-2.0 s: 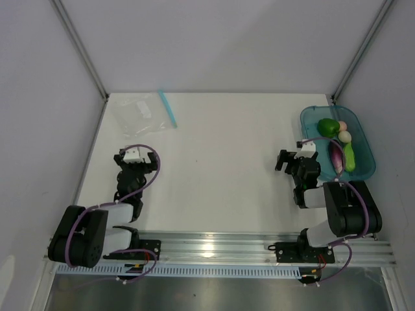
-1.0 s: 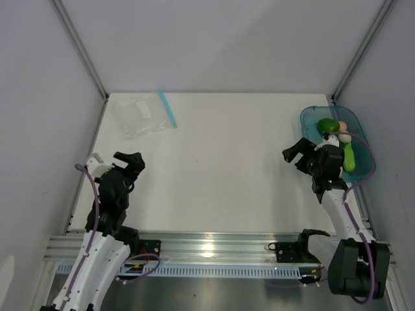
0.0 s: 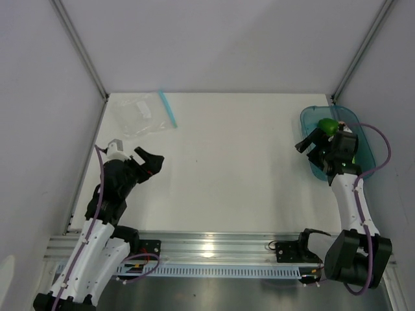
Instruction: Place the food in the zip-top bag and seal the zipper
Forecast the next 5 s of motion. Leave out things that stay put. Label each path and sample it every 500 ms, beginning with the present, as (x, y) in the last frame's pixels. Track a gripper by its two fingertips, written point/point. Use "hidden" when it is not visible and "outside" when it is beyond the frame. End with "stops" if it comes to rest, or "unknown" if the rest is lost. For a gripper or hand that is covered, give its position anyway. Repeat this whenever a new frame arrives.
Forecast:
clear zip-top bag with blue zipper: (144, 115) (144, 115) (144, 115) (144, 115) (144, 115) (145, 114) (147, 113) (150, 114) (155, 117) (157, 125) (150, 135)
robot's left gripper: (146, 166)/(162, 157) (139, 131)/(159, 120) (136, 150)/(152, 135) (125, 149)/(136, 133) (124, 134)/(134, 118) (126, 136)/(134, 122) (130, 135)/(136, 127) (137, 137)/(143, 131) (145, 144)/(153, 138) (151, 158)/(161, 154) (160, 162)/(172, 159)
robot's right gripper: (296, 145)/(312, 159) (277, 134)/(295, 145) (262, 142)/(279, 150) (259, 149)/(275, 155) (259, 150)/(275, 156) (259, 150)/(275, 156) (259, 150)/(275, 156) (259, 150)/(275, 156) (260, 150)/(276, 155) (261, 149)/(277, 155) (241, 158)/(257, 162)

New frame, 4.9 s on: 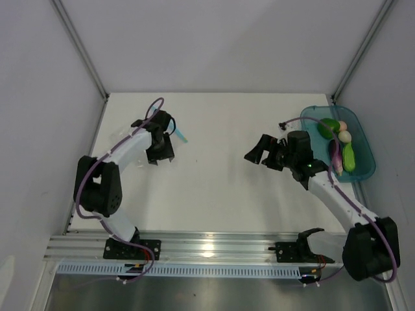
clear zip-top bag with blue zipper: (150, 135) (150, 135) (150, 135) (150, 135) (151, 136) (152, 137) (154, 139) (164, 145) (196, 157) (208, 169) (213, 177)
robot's left gripper: (157, 164)/(169, 161) (144, 164)/(163, 155) (138, 183)/(149, 167) (143, 177)/(150, 158) (142, 177)/(146, 158) (141, 172)/(143, 162) (143, 166)/(143, 166) (157, 160)/(157, 160) (183, 162)/(183, 162) (191, 171)/(191, 171) (195, 180)/(195, 180)
robot's right gripper: (245, 157)/(261, 162) (210, 143)/(224, 146) (205, 142)/(219, 144) (217, 143)/(231, 146) (226, 141)/(240, 145) (229, 142)/(243, 145) (231, 145)/(245, 149) (234, 153)/(247, 159) (247, 154)/(257, 162) (243, 167)/(250, 176) (236, 168)/(242, 177)

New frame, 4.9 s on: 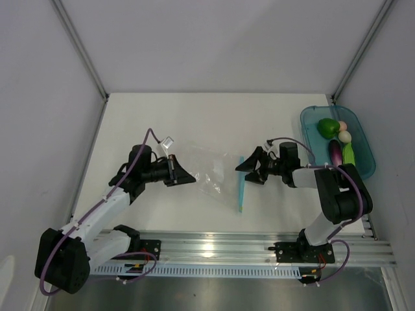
clear zip-top bag with blue zipper: (213, 177) (213, 177) (214, 173) (227, 168) (235, 163) (233, 165) (233, 165) (232, 167) (232, 168) (231, 163) (230, 153)
robot's left gripper: (195, 180)/(195, 180) (190, 181)/(193, 180) (185, 170)/(199, 171) (170, 170)/(192, 169) (186, 168)/(205, 170) (224, 170)/(240, 176) (233, 166)/(250, 173) (231, 168)/(248, 173) (237, 169)/(242, 171) (234, 166)/(234, 166) (231, 155)/(231, 155)
robot's right gripper: (236, 168)/(243, 177) (236, 167)/(237, 169) (229, 162)/(229, 162) (243, 154)/(243, 154) (248, 149)/(248, 149) (245, 152)/(245, 152) (244, 154)/(244, 154) (244, 153)/(244, 153) (243, 154)/(243, 154) (239, 150)/(254, 161) (257, 137)/(277, 146)

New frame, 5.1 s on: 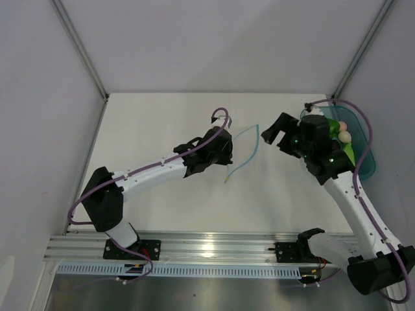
clear zip-top bag with blue zipper: (230, 152) (229, 156) (228, 153) (227, 155) (226, 156) (227, 157) (228, 158) (227, 161) (228, 160) (233, 153) (232, 159)
green bell pepper: (328, 128) (328, 128) (328, 128) (328, 128) (328, 127) (330, 127) (329, 129) (326, 128) (303, 128) (264, 149) (255, 161)
robot's left gripper: (231, 155)/(231, 155) (230, 158)/(230, 158) (230, 156)/(230, 156) (227, 158)/(227, 158) (226, 156)/(226, 156) (228, 158)/(228, 158) (228, 160)/(228, 160) (226, 163)/(226, 163) (227, 163)/(227, 163) (231, 155)/(231, 155) (231, 159)/(231, 159)
robot's right gripper: (263, 134)/(282, 143) (318, 121)/(338, 133) (326, 113)/(344, 125) (324, 117)/(341, 129) (322, 121)/(337, 132) (324, 121)/(335, 129) (323, 124)/(334, 132) (321, 127)/(332, 135) (300, 126)/(312, 134) (261, 147)/(275, 149) (256, 164)/(269, 164)

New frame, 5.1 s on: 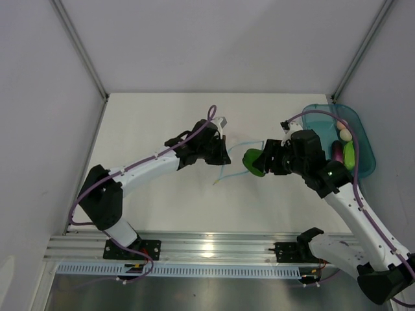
clear zip-top bag with blue zipper: (231, 159) (235, 164) (240, 169) (243, 167) (244, 168) (242, 172) (241, 175) stops
green bell pepper: (255, 162) (251, 165) (247, 168) (246, 169) (243, 168) (240, 167) (239, 170) stops
purple eggplant: (337, 155) (337, 155) (337, 155) hidden hidden (337, 155) (337, 155) (337, 156) (334, 154) (323, 145) (290, 120)
robot's left gripper: (231, 162)/(231, 162) (236, 165)/(236, 165) (240, 168)/(240, 168) (241, 163)/(241, 163) (238, 165)/(238, 165) (234, 173)/(234, 173) (235, 176)/(235, 176) (237, 176)/(237, 176) (237, 179)/(237, 179) stops
robot's right gripper: (254, 164)/(268, 164) (248, 166)/(261, 168) (246, 162)/(265, 165) (252, 147)/(274, 150) (308, 125)/(330, 138) (328, 142)/(347, 156) (330, 149)/(347, 163) (328, 150)/(343, 162) (328, 156)/(334, 161) (327, 148)/(333, 153) (296, 115)/(301, 120)

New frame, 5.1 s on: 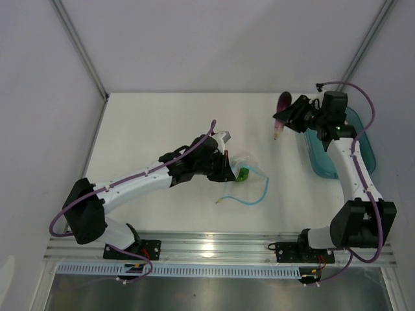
clear zip-top bag with blue zipper: (241, 177) (237, 180) (232, 181) (232, 182) (231, 185) (229, 186) stops
purple eggplant: (282, 114) (238, 167) (241, 195) (244, 201) (239, 199) (238, 196) (235, 196) stops
robot's left gripper: (235, 179)/(235, 179) (230, 180)/(230, 180) (226, 180)/(226, 180) (228, 182)/(228, 182) (230, 183)/(230, 183) stops
robot's right gripper: (276, 117)/(280, 121) (234, 174)/(239, 173) (238, 203)/(245, 201) (242, 210)/(249, 209) (234, 205)/(242, 204) (230, 202)/(247, 199) (241, 211)/(251, 209) (240, 209)/(246, 209) (242, 212)/(250, 211) (241, 214)/(248, 213) (241, 210)/(247, 209)

